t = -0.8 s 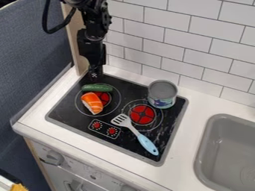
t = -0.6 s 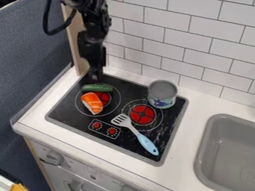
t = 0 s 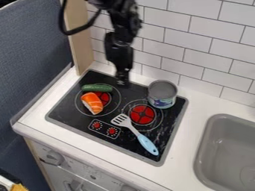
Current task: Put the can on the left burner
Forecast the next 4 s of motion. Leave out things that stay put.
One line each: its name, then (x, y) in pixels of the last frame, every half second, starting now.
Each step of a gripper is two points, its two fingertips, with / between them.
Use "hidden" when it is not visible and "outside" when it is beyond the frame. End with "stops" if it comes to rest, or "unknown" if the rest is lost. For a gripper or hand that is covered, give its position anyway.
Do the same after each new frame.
tin can with blue label: (163, 94) (163, 94) (163, 94) (163, 94) (160, 93) (143, 93) (125, 93) (111, 95) (101, 94)
green toy cucumber: (97, 88) (97, 88) (97, 88) (97, 88) (97, 88) (97, 88) (97, 88) (95, 87) (89, 85)
orange salmon sushi: (92, 102) (92, 102) (92, 102) (92, 102) (92, 102) (92, 102) (92, 102) (90, 103) (85, 104)
black robot gripper: (122, 87)/(124, 85) (160, 98)/(162, 95) (180, 110)/(181, 107) (186, 112)/(187, 109) (177, 104)/(178, 101) (159, 105)/(160, 102) (141, 103)/(142, 100) (127, 104)/(128, 101) (117, 98)/(119, 95)

